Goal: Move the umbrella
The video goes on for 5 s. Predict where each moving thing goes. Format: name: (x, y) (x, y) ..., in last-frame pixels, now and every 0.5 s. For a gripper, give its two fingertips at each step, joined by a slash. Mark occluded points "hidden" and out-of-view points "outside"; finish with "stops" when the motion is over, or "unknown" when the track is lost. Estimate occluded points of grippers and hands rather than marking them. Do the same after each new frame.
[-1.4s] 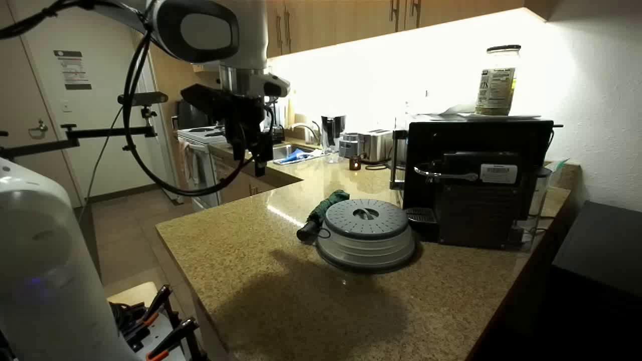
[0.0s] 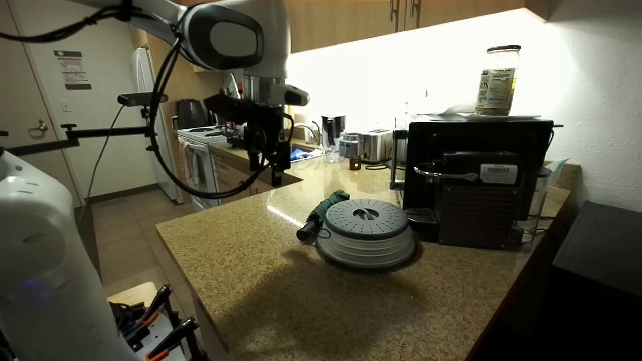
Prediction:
gripper: (276, 186)/(256, 173) (287, 183)/(266, 173) (293, 189)/(271, 178) (295, 200)/(274, 189) (300, 206)/(279, 194) (311, 203)/(289, 192) (311, 202)/(290, 191) (311, 202)/(290, 191) (310, 203)/(289, 192) (313, 213)/(291, 203) (326, 211)/(305, 201)

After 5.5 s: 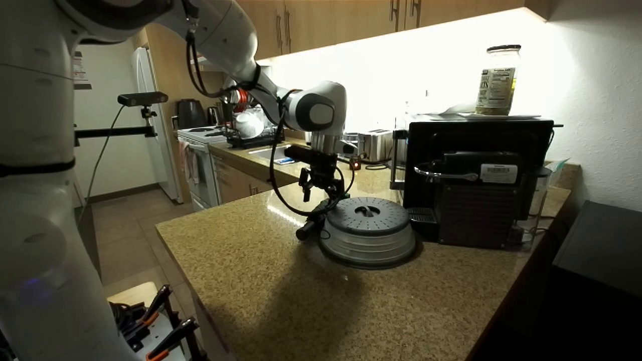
gripper: (329, 212)/(307, 203) (329, 217)/(308, 207) (329, 216)/(309, 206) (328, 209)/(309, 200) (323, 207)/(305, 198) (318, 211)/(299, 202) (317, 216)/(299, 206) (317, 219)/(300, 210) (316, 220)/(305, 213) (316, 221)/(305, 214) (315, 222)/(309, 218)

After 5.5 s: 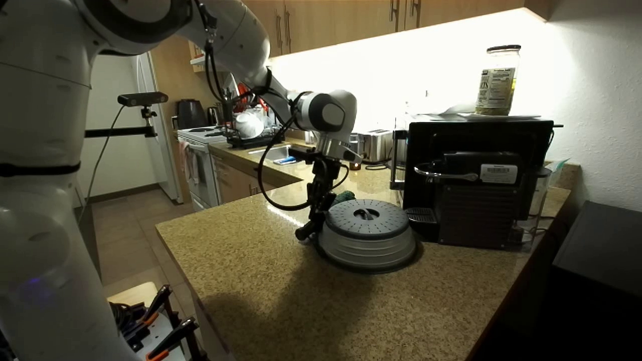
dark green folded umbrella: (327, 213) (328, 214) (328, 215) (327, 213) (325, 210) (322, 206) (315, 202) (307, 198) (298, 195) (283, 191) (271, 195)
gripper: (314, 221)/(313, 220) (312, 223)/(311, 222) (312, 220)/(311, 220) (311, 216)/(310, 216) (308, 211)/(307, 211) (306, 206)/(305, 206) (301, 201)/(299, 201) (293, 193)/(292, 194) (285, 189)/(284, 189) (272, 184)/(271, 184) (262, 187)/(261, 187)

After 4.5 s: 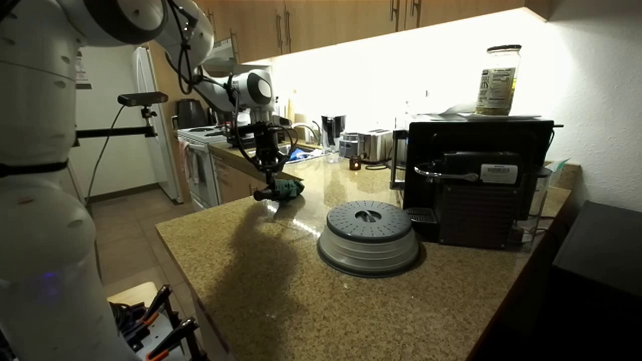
dark green folded umbrella: (282, 191) (271, 195) (268, 201) (264, 204) (264, 205) (265, 206) (265, 206) (262, 213) stops
gripper: (272, 184)/(270, 184) (262, 187)/(261, 187) (258, 194)/(256, 194) (252, 195)/(250, 195) (255, 197)/(254, 197) (257, 198)/(255, 197) (257, 198)/(255, 197) (258, 198)/(252, 197) (241, 192)/(222, 191) (236, 188)/(210, 184) (246, 194)/(219, 191)

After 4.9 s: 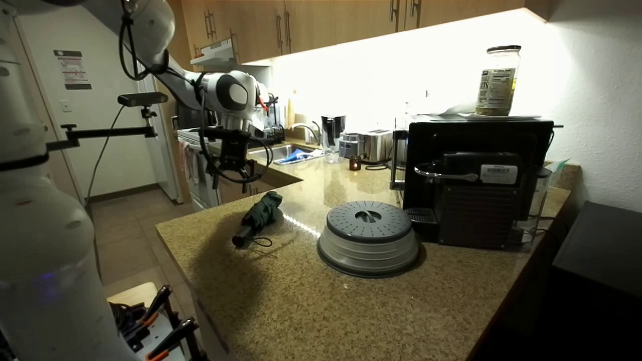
dark green folded umbrella: (260, 216) (260, 216) (260, 216) (262, 217) (262, 217) (261, 217) (251, 215) (234, 212) (216, 209) (207, 209) (200, 209)
gripper: (243, 193)/(217, 190) (259, 199)/(232, 198) (267, 196)/(242, 197) (281, 209)/(255, 210) (281, 216)/(255, 216) (272, 223)/(256, 221) (267, 221)/(255, 220) (242, 212)/(231, 211) (226, 210)/(214, 209) (215, 213)/(203, 212) (210, 211)/(197, 210)

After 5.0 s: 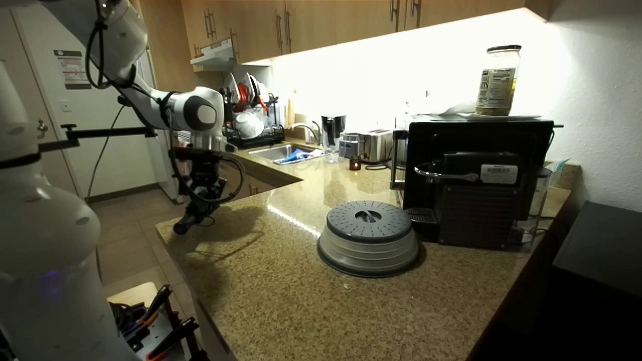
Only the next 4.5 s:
gripper: (210, 211)/(197, 210) (207, 217)/(194, 216) (209, 219)/(196, 219) (209, 219)/(196, 219) (209, 220)/(196, 220) (209, 220)/(196, 220) (220, 213)/(195, 213) (250, 194)/(224, 191) (271, 192)/(248, 187) (280, 187)/(260, 181)

